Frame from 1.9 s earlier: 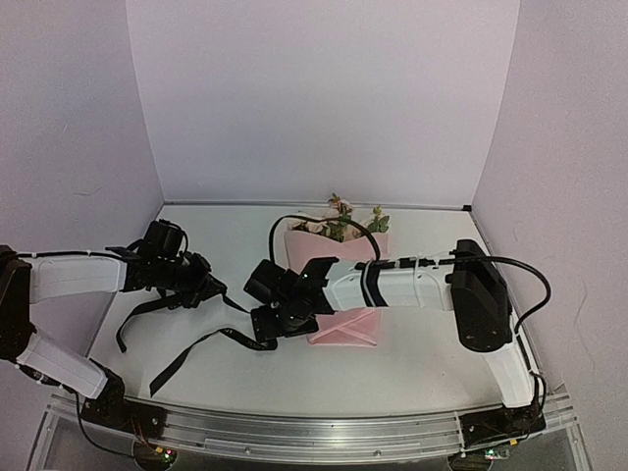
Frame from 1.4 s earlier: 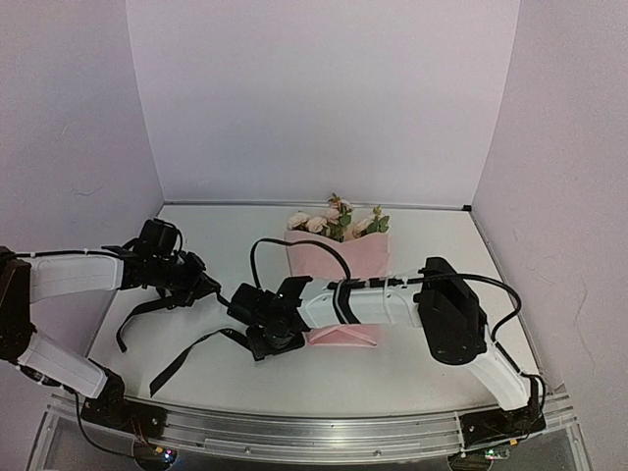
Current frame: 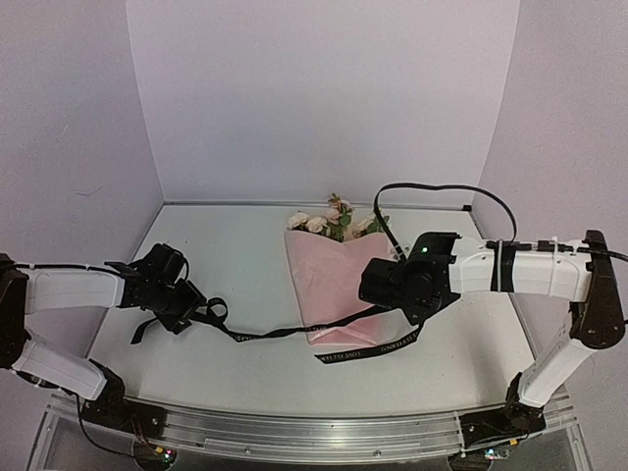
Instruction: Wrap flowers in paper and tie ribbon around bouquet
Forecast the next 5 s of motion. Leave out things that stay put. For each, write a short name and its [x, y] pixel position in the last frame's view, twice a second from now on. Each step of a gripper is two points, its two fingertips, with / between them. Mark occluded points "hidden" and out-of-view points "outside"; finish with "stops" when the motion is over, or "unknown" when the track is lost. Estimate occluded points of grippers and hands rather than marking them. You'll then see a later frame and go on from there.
black printed ribbon: [286, 332] [291, 332] [333, 248] [322, 288] [313, 314] [312, 314] [314, 314] [316, 314] [319, 314] [330, 326] [334, 365]
left gripper: [191, 319]/[194, 316] [185, 316]/[188, 313] [146, 240]/[149, 237] [141, 285]/[144, 282] [139, 314]/[142, 311] [140, 314]/[143, 311] [143, 311]/[146, 308] [144, 308]/[147, 305] [142, 308]/[145, 305] [133, 311]/[136, 308] [113, 325]/[132, 296]
right gripper: [400, 308]/[404, 311] [405, 305]/[409, 308] [480, 247]/[484, 250] [487, 278]/[504, 284] [463, 297]/[490, 309] [442, 297]/[468, 321] [463, 305]/[485, 336] [479, 322]/[491, 339] [496, 325]/[499, 329] [523, 315]/[527, 319] [552, 310]/[556, 314]

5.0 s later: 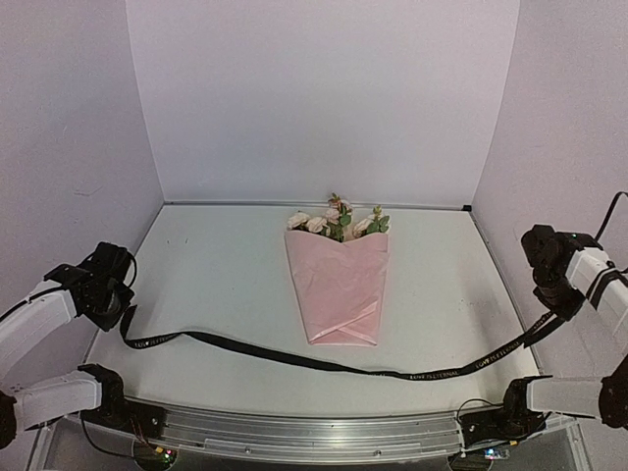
black printed ribbon: [334, 365] [337, 366] [339, 367] [339, 367] [340, 361] [341, 352] stops
left gripper: [113, 325]/[132, 296] [151, 304]/[170, 281] [179, 289]/[197, 270] [184, 288]/[203, 270] [194, 293]/[212, 276] [225, 285]/[240, 269] [251, 287]/[265, 273] [279, 289]/[294, 274] [293, 276]/[307, 266] [302, 267]/[313, 260] [297, 271]/[307, 265]
right gripper: [552, 310]/[556, 314] [494, 318]/[515, 332] [455, 336]/[483, 357] [462, 367]/[471, 376] [461, 342]/[465, 346] [465, 329]/[469, 333] [416, 302]/[443, 322] [364, 276]/[393, 291] [358, 268]/[376, 277] [356, 262]/[365, 267] [355, 271]/[364, 274]

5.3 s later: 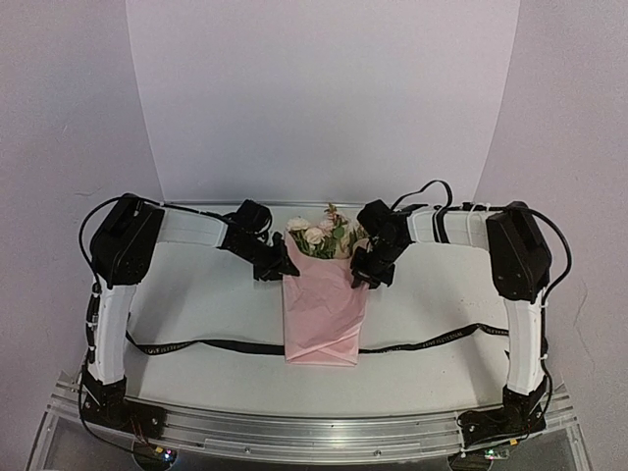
black printed ribbon: [341, 351] [341, 351] [341, 351] [341, 351] [341, 350] [343, 338] [343, 313] [356, 301] [388, 304] [399, 310] [397, 314]
left gripper: [290, 280]/[300, 274] [239, 291]/[254, 275] [187, 302]/[207, 276] [168, 350]/[188, 320] [184, 347]/[196, 330] [192, 320]/[196, 316] [188, 297]/[193, 294] [206, 270]/[210, 266] [316, 293]/[321, 289] [367, 302]/[371, 298] [339, 265]/[343, 261]
right gripper: [352, 287]/[362, 287] [391, 295]/[411, 306] [429, 303]/[459, 324] [454, 324]/[485, 349] [466, 326]/[484, 343] [466, 317]/[471, 320] [456, 296]/[461, 299] [452, 282]/[457, 284] [445, 278]/[456, 285] [439, 280]/[456, 294] [438, 279]/[457, 297]

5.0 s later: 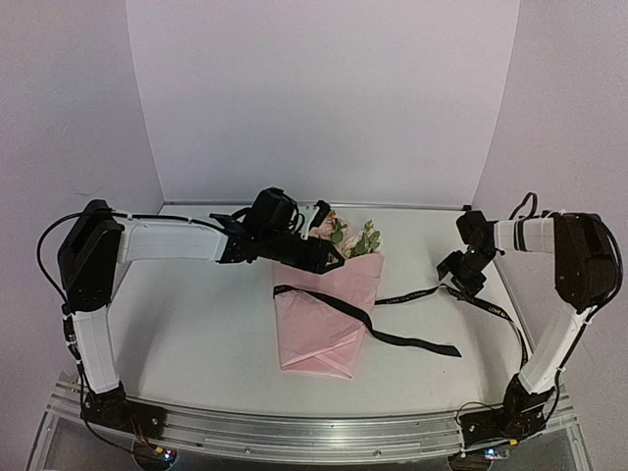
black printed ribbon: [397, 314] [395, 312] [390, 307] [387, 304] [387, 304] [387, 304] [387, 304] [387, 304] [387, 304] [385, 304] [382, 302]
left gripper: [341, 266]/[344, 262] [319, 256]/[323, 252] [311, 253]/[315, 249] [308, 253]/[312, 249] [303, 249]/[307, 245] [300, 246]/[303, 242] [300, 244]/[302, 240] [300, 241]/[303, 237] stops
right gripper: [439, 280]/[458, 298] [425, 272]/[433, 278] [439, 276]/[457, 290] [455, 294]/[482, 309] [459, 312]/[488, 326] [455, 292]/[484, 308] [454, 284]/[480, 295] [456, 294]/[480, 298] [458, 303]/[479, 301] [459, 295]/[469, 294] [451, 279]/[455, 280]

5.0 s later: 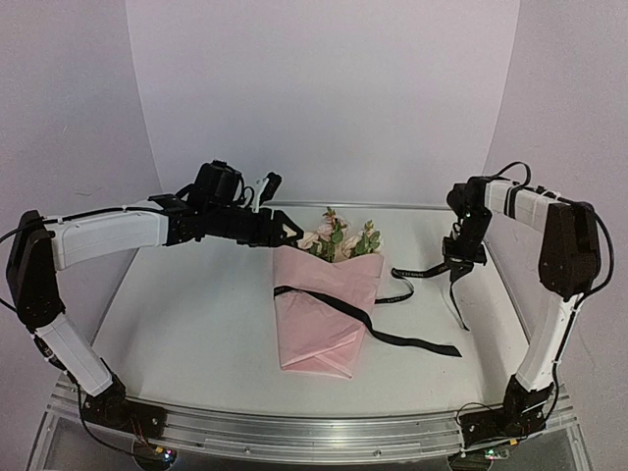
black printed ribbon: [382, 302] [373, 306] [371, 309] [371, 309] [369, 310] stops
left gripper: [300, 238]/[303, 235] [301, 239]/[304, 235] [302, 239]/[305, 235] [299, 253]/[303, 249] [297, 267]/[301, 263] [296, 278]/[300, 274] [295, 290]/[299, 286] stops
right gripper: [450, 278]/[454, 279] [420, 278]/[425, 280] [405, 303]/[422, 308] [412, 313]/[419, 316] [387, 308]/[391, 310] [354, 300]/[357, 302] [320, 292]/[323, 294] [311, 289]/[319, 294] [310, 288]/[326, 296] [314, 283]/[327, 286] [312, 290]/[326, 292]

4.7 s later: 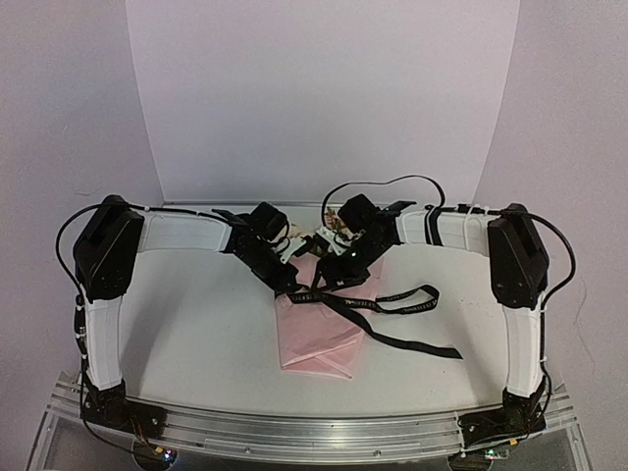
right gripper: [312, 288]/[326, 290] [313, 291]/[326, 293] [314, 293]/[327, 295] [313, 295]/[327, 297] [320, 299]/[329, 301] [326, 287]/[332, 290] [322, 290]/[331, 293] [321, 299]/[330, 301] [328, 300]/[333, 302] [332, 291]/[337, 293] [340, 286]/[345, 288]

